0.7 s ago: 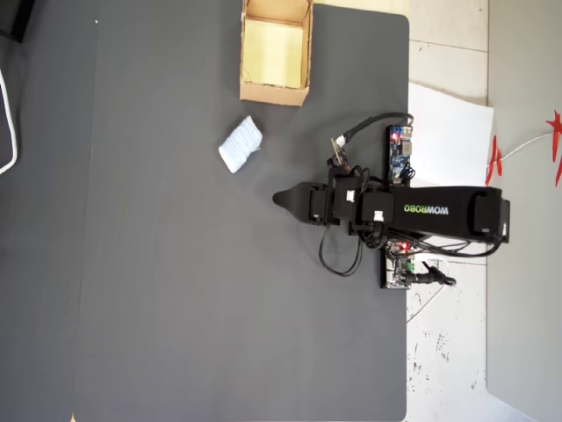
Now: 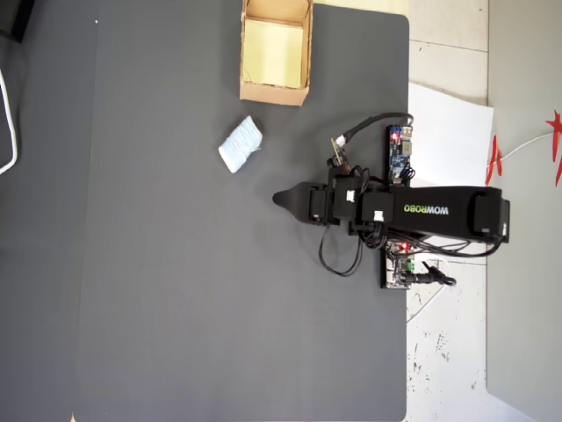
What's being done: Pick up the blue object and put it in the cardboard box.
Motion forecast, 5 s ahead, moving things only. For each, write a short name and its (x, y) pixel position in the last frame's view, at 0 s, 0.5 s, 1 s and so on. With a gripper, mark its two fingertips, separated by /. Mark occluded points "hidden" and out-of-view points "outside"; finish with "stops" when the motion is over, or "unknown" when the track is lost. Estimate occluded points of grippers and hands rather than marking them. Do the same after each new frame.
gripper: (279, 199)/(292, 202) (279, 199)/(292, 202) (279, 199)/(292, 202) (279, 199)/(292, 202) (279, 199)/(292, 202) (279, 199)/(292, 202) (279, 197)/(292, 202) (278, 198)/(290, 202) (262, 179)/(271, 190) (240, 145)/(255, 164) (236, 136)/(251, 157)

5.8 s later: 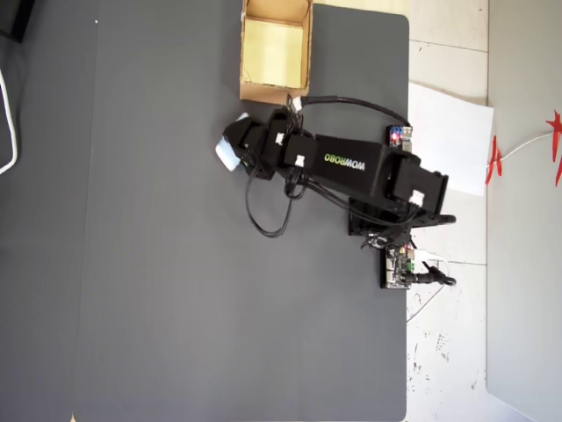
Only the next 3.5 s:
light blue spool of thread: (237, 142) (251, 108) (274, 72) (269, 40) (270, 27) stops
gripper: (226, 138)/(233, 148) (238, 112)/(242, 123) (271, 58)/(272, 72) (276, 31)/(277, 56) (265, 42)/(268, 69) (250, 147)/(260, 159) (274, 193)/(287, 198) (279, 199)/(291, 203)

